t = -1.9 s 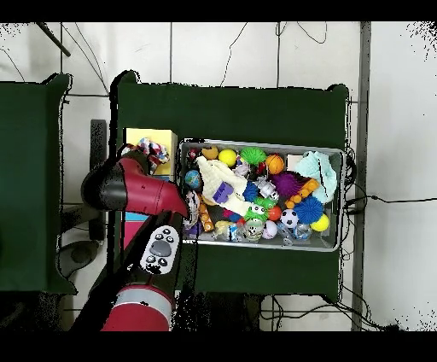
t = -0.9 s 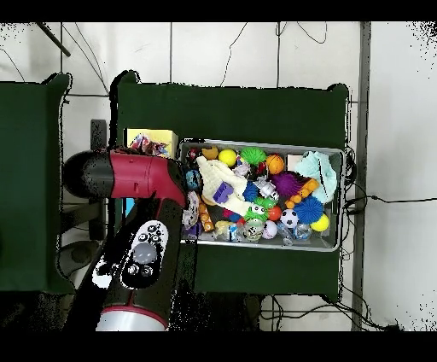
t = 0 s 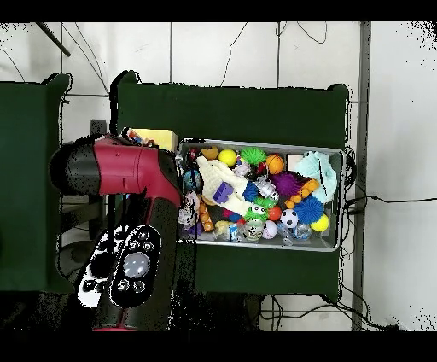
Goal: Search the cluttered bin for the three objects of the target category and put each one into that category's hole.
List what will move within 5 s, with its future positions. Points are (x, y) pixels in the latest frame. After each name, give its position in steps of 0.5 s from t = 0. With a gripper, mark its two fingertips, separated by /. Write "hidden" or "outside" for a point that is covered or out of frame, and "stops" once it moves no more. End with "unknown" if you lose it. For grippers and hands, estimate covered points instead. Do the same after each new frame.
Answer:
multicoloured dotted cloth: (144, 148) hidden hidden hidden hidden hidden (141, 158) (140, 157) (140, 157) (141, 160) (143, 164)
gripper: (137, 143)/(137, 143) (141, 132)/(141, 132) (145, 133)/(145, 133) (148, 131)/(148, 131) (156, 138)/(156, 138) (159, 140)/(159, 140) (154, 130)/(154, 130) (148, 122)/(148, 122) (148, 122)/(148, 122) (151, 130)/(151, 130) (154, 141)/(154, 141)

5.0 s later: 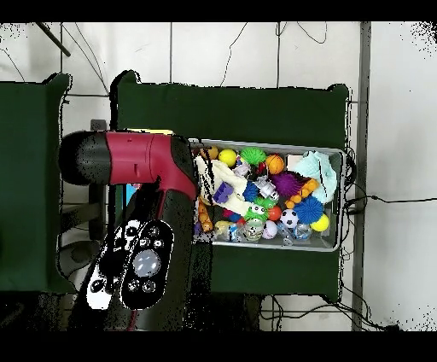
multicoloured dotted cloth: (143, 164) (145, 159) (145, 159) (145, 158) (145, 153) (146, 149) hidden hidden (145, 146) stops
gripper: (154, 140)/(154, 140) (161, 163)/(161, 163) (160, 173)/(160, 173) (151, 173)/(151, 173) (150, 157)/(150, 157) (154, 143)/(154, 143) (158, 144)/(158, 144) (157, 146)/(157, 146) (150, 150)/(150, 150) (145, 149)/(145, 149) (147, 146)/(147, 146)

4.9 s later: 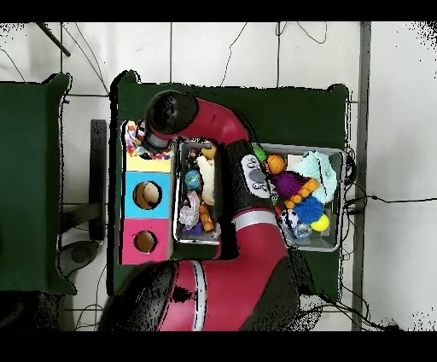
gripper: (148, 145)/(148, 145) (152, 141)/(152, 141) (153, 140)/(153, 140) (152, 142)/(152, 142) (152, 143)/(152, 143) (152, 143)/(152, 143) (153, 143)/(153, 143) (153, 144)/(153, 144) (152, 144)/(152, 144) (146, 137)/(146, 137) (136, 123)/(136, 123)

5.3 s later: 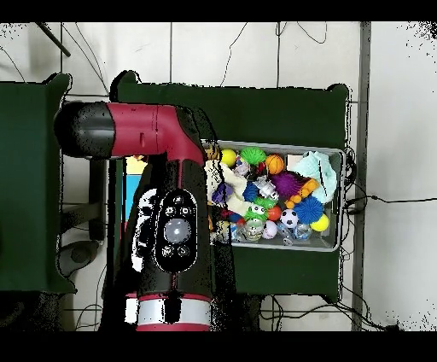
gripper: (134, 123)/(134, 123) (133, 127)/(133, 127) (135, 134)/(135, 134) (138, 137)/(138, 137) (133, 134)/(133, 134) (126, 127)/(126, 127) (130, 138)/(130, 138) (133, 156)/(133, 156) (129, 160)/(129, 160) (132, 150)/(132, 150) (136, 148)/(136, 148)

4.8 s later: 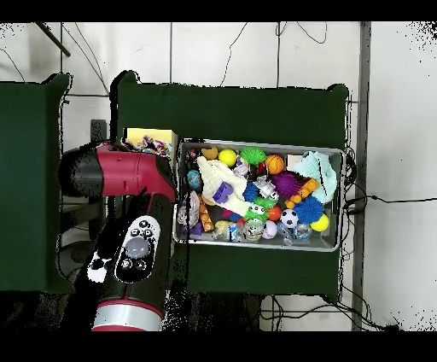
gripper: (135, 149)/(135, 149) (137, 148)/(137, 148) (149, 141)/(149, 141) (151, 141)/(151, 141) (151, 141)/(151, 141) (155, 151)/(155, 151) (155, 159)/(155, 159) (152, 149)/(152, 149) (149, 149)/(149, 149) (146, 158)/(146, 158) (142, 151)/(142, 151)

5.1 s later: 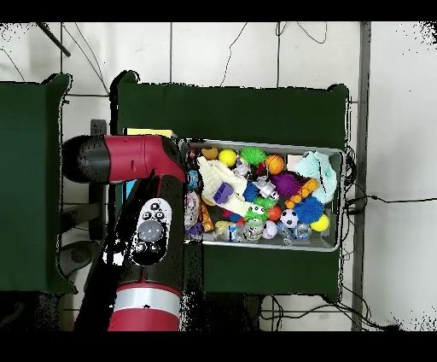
gripper: (141, 151)/(141, 151) (143, 149)/(143, 149) (142, 142)/(142, 142) (147, 127)/(147, 127) (162, 126)/(162, 126) (179, 124)/(179, 124) (194, 125)/(194, 125) (203, 121)/(203, 121) (204, 118)/(214, 123) (214, 121)/(227, 127) (230, 123)/(243, 129)

